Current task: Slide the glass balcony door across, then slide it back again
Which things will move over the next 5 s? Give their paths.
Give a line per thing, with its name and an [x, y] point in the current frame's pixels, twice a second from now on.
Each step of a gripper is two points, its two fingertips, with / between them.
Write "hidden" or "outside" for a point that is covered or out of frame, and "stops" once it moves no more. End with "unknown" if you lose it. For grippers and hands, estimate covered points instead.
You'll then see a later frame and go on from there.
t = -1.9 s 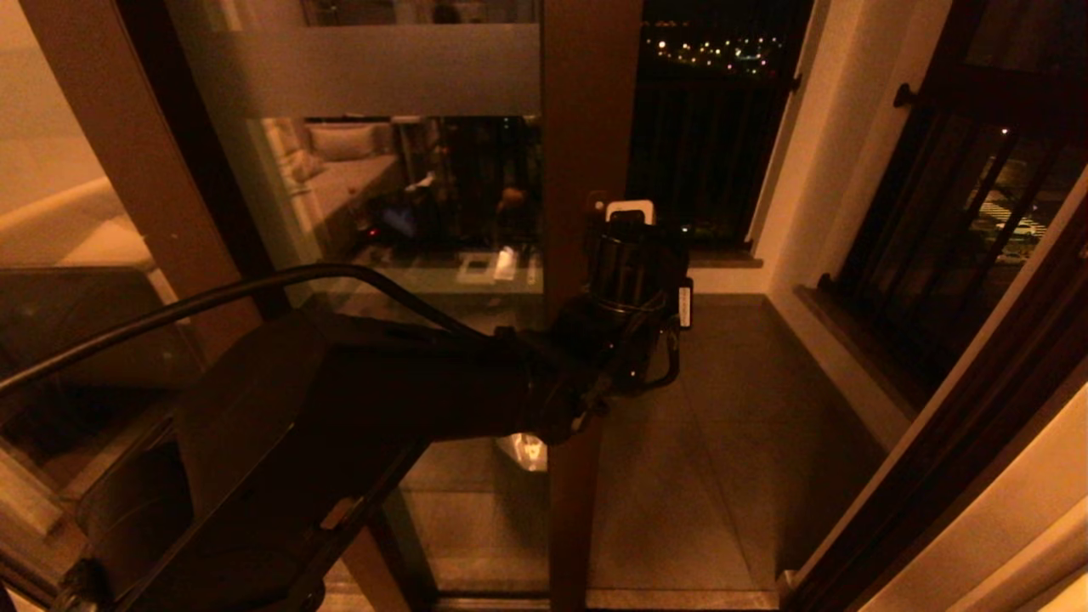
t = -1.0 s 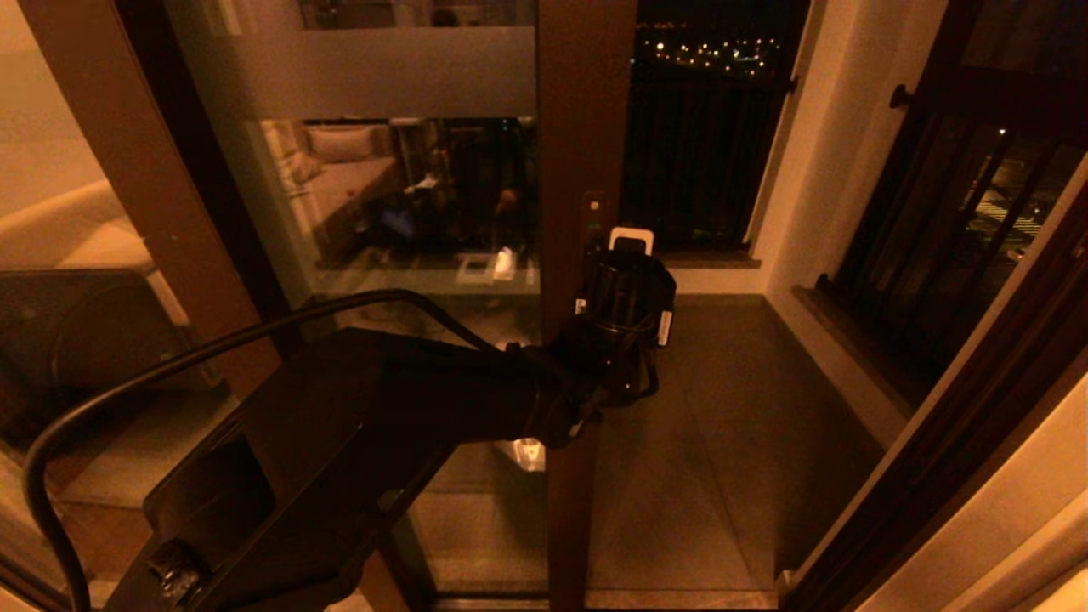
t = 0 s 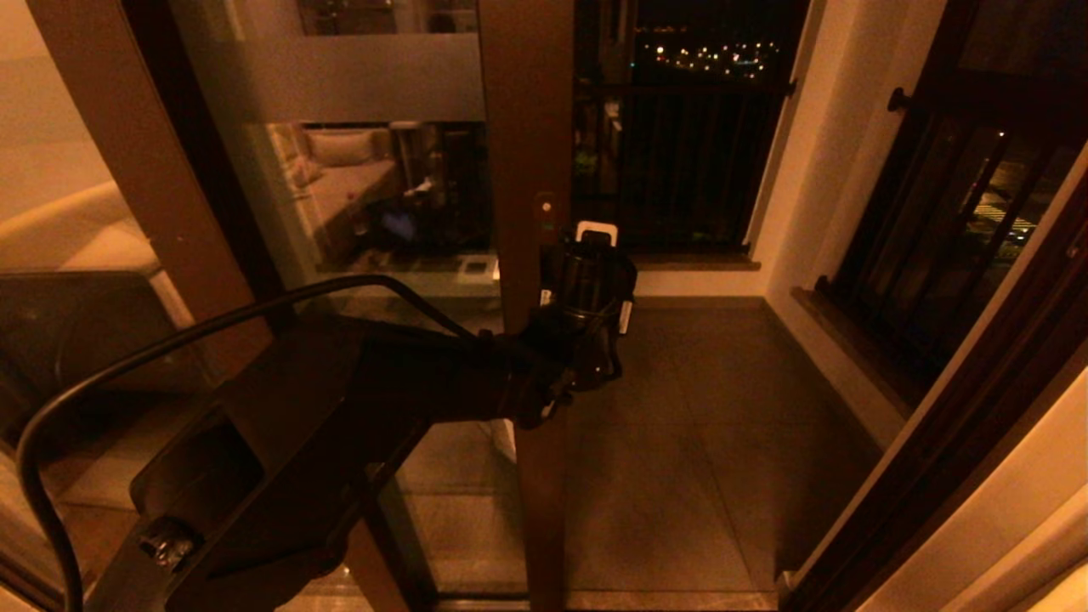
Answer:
brown-framed sliding glass door: [367, 287] [360, 288] [352, 289] [352, 289] [352, 289] [352, 289] [351, 289] [349, 289] [343, 290] [328, 294] [311, 297]
robot's left gripper: [574, 253]/[576, 254] [559, 239]/[561, 240] [555, 225]/[558, 225] [594, 240]/[597, 241] [610, 222]/[613, 223] [581, 207]/[583, 208] [560, 213]/[562, 213] [552, 221]/[555, 221] [546, 224]/[548, 225] [521, 230]/[523, 230] [500, 228]/[503, 228]

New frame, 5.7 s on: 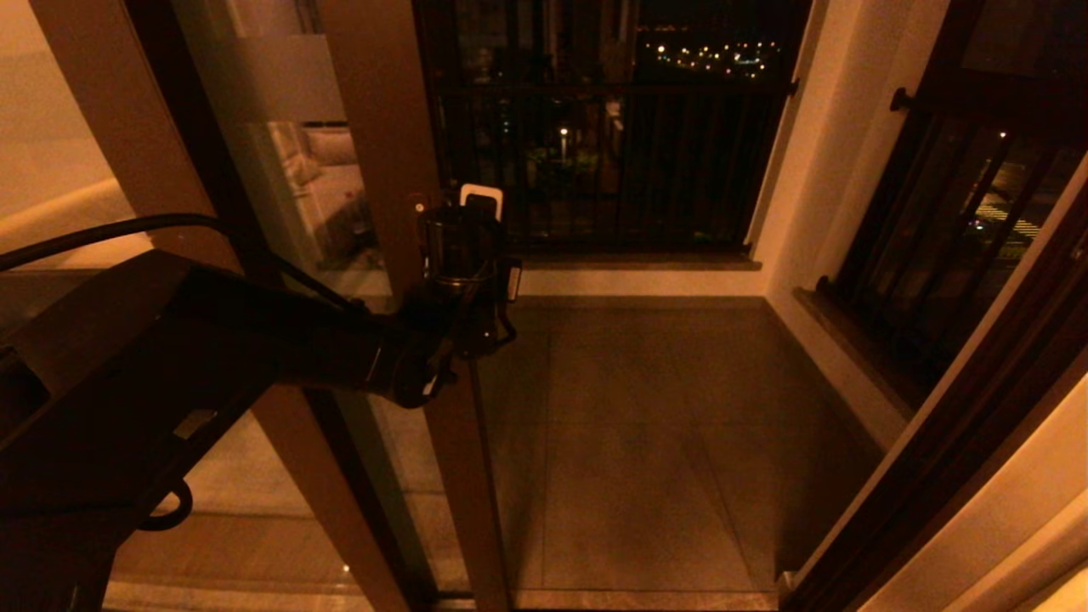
brown-framed sliding glass door: [286, 303] [280, 304] [269, 306] [261, 308] [257, 309] [241, 313] [224, 317] [219, 318] [217, 318] [215, 318] [204, 321]
robot's left gripper: [474, 224]/[476, 225] [464, 227]/[466, 227] [452, 229]/[454, 229] [439, 231]/[441, 232] [425, 233]/[427, 233] [414, 233]/[416, 233] [406, 237]/[408, 237] [393, 241]/[396, 241] [384, 243]/[386, 243] [376, 245]/[379, 245] [368, 247]/[371, 247]

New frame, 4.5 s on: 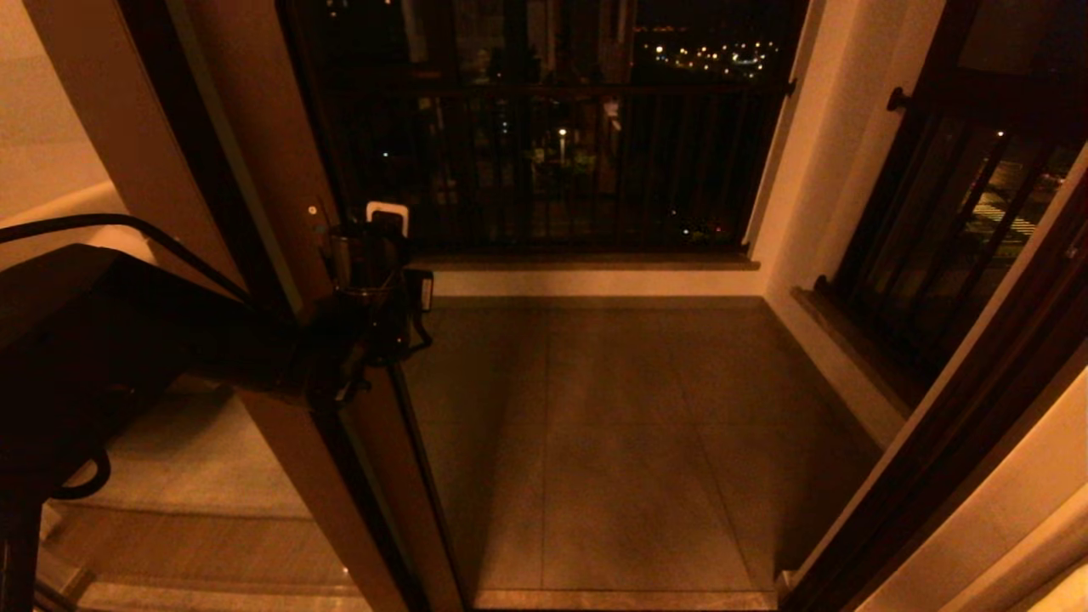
robot's left gripper: [377, 245]/[379, 245] [369, 246]/[371, 247] [403, 226]/[406, 226] [342, 215]/[346, 215] [82, 386]/[88, 387] [29, 421]/[46, 421] [61, 323]/[160, 317] [211, 214]/[316, 203] [326, 183]/[422, 170] [301, 230]/[392, 221] [306, 244]/[395, 235]

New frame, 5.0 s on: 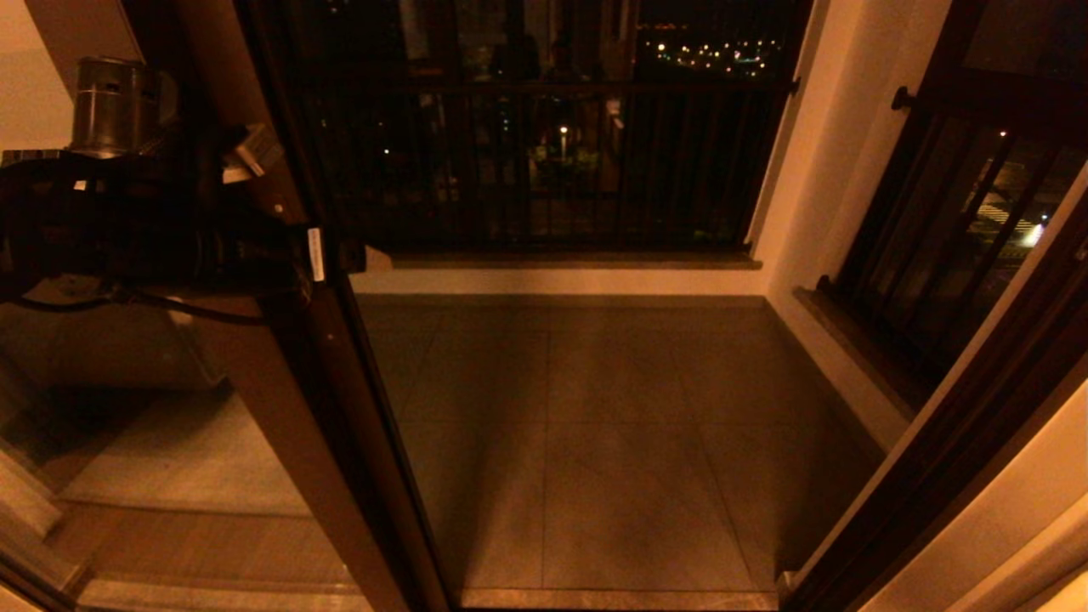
brown-framed sliding glass door: [196, 323] [196, 323] [196, 323] [196, 323] [198, 323] [201, 323] [206, 323] [216, 320] [232, 315] [247, 311] [255, 309]
robot's left gripper: [306, 244]/[395, 235] [299, 252]/[386, 243] [309, 249]/[393, 240] [318, 248]/[400, 242] [328, 249]/[409, 244] [349, 251]/[429, 248] [368, 255]/[449, 254] [378, 257]/[459, 257] [390, 255]/[472, 256] [406, 254]/[490, 257] [426, 249]/[512, 253]

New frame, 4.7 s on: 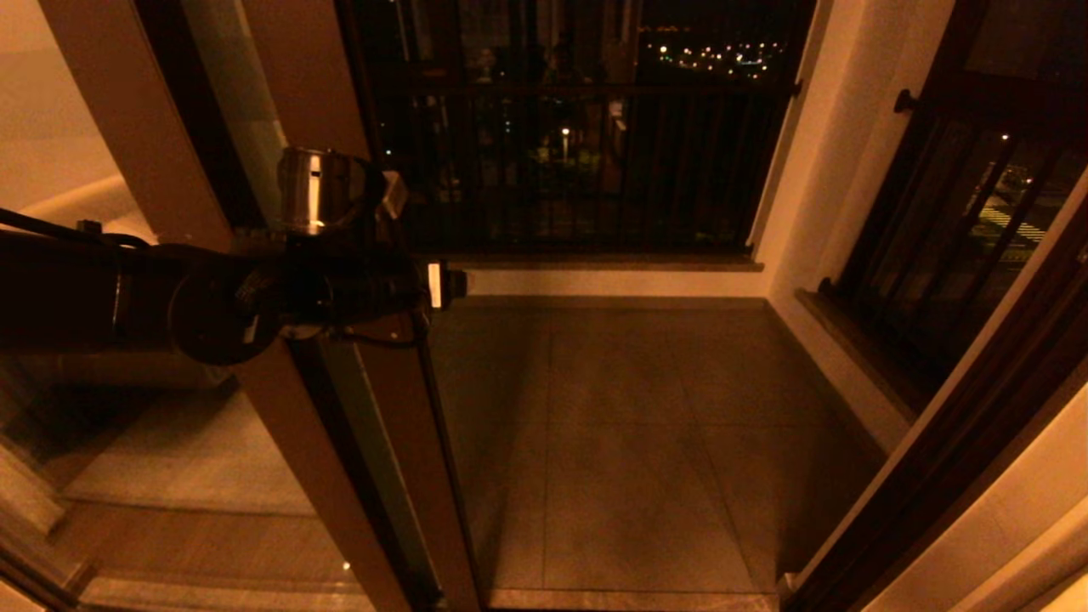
brown-framed sliding glass door: [252, 311] [258, 308] [267, 306] [273, 305] [275, 304] [275, 304] [275, 304] [277, 304] [281, 304] [285, 302] [293, 300]
robot's left gripper: [417, 249]/[502, 253] [422, 247]/[509, 251] [431, 251]/[519, 257] [454, 256]/[544, 265] [459, 254]/[551, 264] [426, 236]/[521, 244] [430, 245]/[521, 253] [443, 253]/[530, 261] [456, 255]/[545, 265] [464, 256]/[554, 267] [475, 263]/[564, 276]

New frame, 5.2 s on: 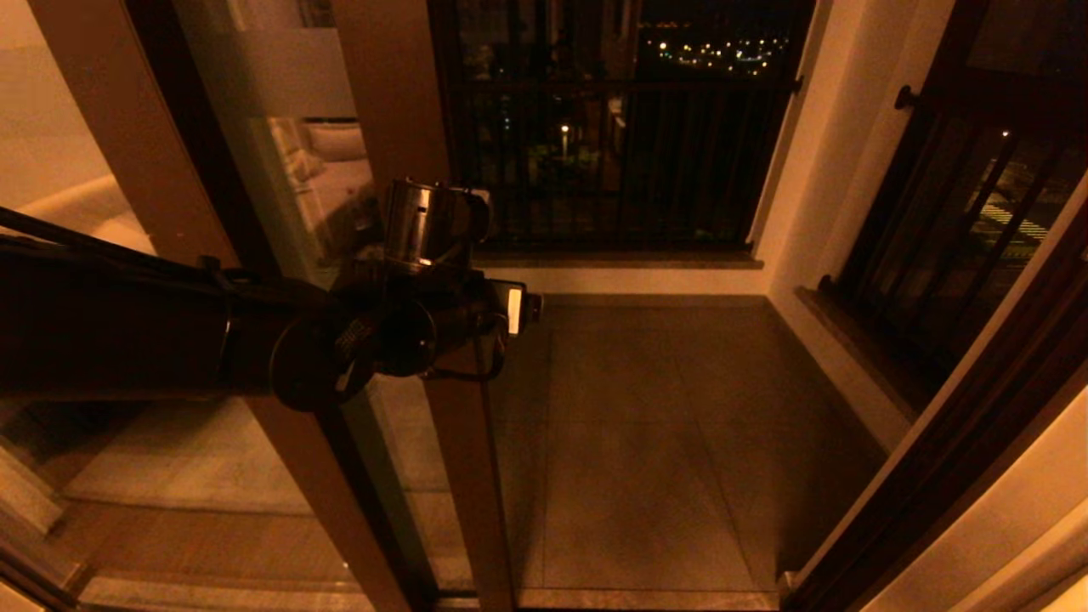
robot's left gripper: [480, 263]/[569, 275] [426, 232]/[518, 240] [411, 222]/[483, 224] [462, 257]/[540, 268] [465, 263]/[538, 274] [463, 261]/[535, 271] [469, 258]/[539, 268] [472, 257]/[542, 267] [466, 246]/[539, 258] [462, 232]/[537, 244] [477, 232]/[554, 246]

